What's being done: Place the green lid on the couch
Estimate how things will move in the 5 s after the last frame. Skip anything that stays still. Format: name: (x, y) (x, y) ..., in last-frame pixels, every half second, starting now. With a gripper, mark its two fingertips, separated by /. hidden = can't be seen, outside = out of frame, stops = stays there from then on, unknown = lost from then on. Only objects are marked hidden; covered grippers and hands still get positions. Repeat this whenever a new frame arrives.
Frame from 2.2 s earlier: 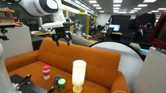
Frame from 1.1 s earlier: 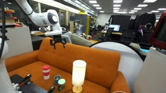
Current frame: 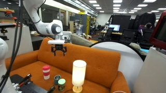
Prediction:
gripper: (64, 55)/(56, 56) (62, 61)/(53, 61) (62, 61)/(53, 61) (62, 61)/(54, 60) (59, 67)/(51, 65) (59, 66)/(52, 65) (62, 70)/(55, 68) (63, 73)/(56, 70) (63, 73)/(56, 70) (64, 78)/(58, 75) (59, 82)/(53, 79)

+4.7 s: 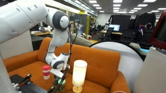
gripper: (62, 81)/(55, 78) (60, 83)/(54, 80) (60, 83)/(54, 80) (62, 83)/(56, 79) (64, 83)/(58, 80) (63, 85)/(58, 81) (64, 84)/(58, 81) (64, 84)/(58, 81) (63, 85)/(58, 81) (63, 84)/(58, 81) (61, 85)/(56, 82)

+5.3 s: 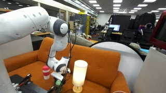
gripper: (62, 85)/(56, 82) (62, 85)/(56, 82) (62, 85)/(56, 82) (62, 85)/(56, 82) (63, 85)/(57, 81) (63, 84)/(57, 81) (63, 84)/(57, 81) (63, 84)/(57, 81) (63, 83)/(57, 81) stops

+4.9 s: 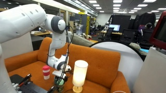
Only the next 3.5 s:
green lid: (60, 82) (61, 80) (56, 81) (51, 82) (47, 83) (47, 85) (48, 87) (48, 87)
gripper: (64, 83)/(58, 81) (64, 81)/(58, 79) (63, 78)/(57, 77) (55, 78)/(48, 77) (50, 84)/(42, 83) (51, 85)/(43, 85) stops

